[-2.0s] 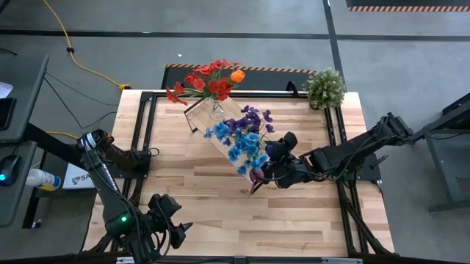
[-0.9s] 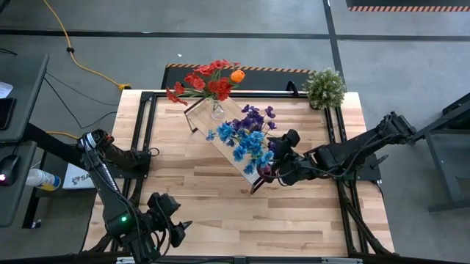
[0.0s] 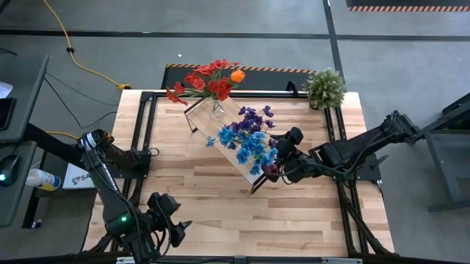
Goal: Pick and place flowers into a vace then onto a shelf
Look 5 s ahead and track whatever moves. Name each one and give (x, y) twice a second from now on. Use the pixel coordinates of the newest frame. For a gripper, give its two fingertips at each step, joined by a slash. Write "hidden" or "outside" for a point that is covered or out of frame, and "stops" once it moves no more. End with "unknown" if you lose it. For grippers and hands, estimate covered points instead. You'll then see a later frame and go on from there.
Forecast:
robot's left gripper: (180, 205)/(192, 222) (180, 205)/(192, 222) (180, 205)/(192, 222) (180, 205)/(192, 222) (180, 205)/(192, 222) (179, 203)/(192, 221) (166, 181)/(179, 199) (161, 161)/(168, 182) (153, 140)/(156, 159) (157, 134)/(156, 151) (160, 136)/(157, 153)
robot's right gripper: (257, 155)/(269, 137) (260, 153)/(272, 135) (262, 151)/(274, 134) (263, 150)/(275, 134) (265, 150)/(277, 133) (271, 152)/(281, 134) (293, 145)/(299, 128) (321, 134)/(322, 119) (342, 127)/(339, 112) (339, 128)/(338, 111) (330, 136)/(327, 120)

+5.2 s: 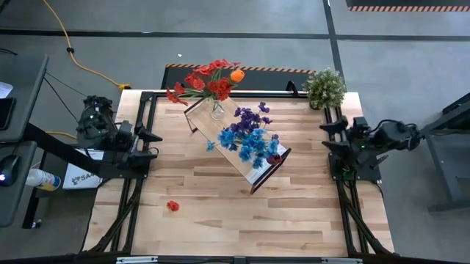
robot's left gripper: (162, 139)/(157, 156) (168, 153)/(160, 172) (169, 155)/(160, 175) (177, 155)/(169, 175) (185, 151)/(177, 170) (176, 146)/(169, 166) (177, 147)/(169, 167) (178, 150)/(172, 170) (182, 152)/(177, 172) stops
robot's right gripper: (323, 140)/(319, 125) (317, 146)/(313, 131) (315, 149)/(311, 134) (310, 149)/(307, 133) (313, 151)/(308, 135) (317, 151)/(312, 135) (310, 163)/(302, 147) (308, 166)/(300, 150) (308, 166)/(300, 150) (307, 167)/(300, 149) (302, 166)/(297, 149)

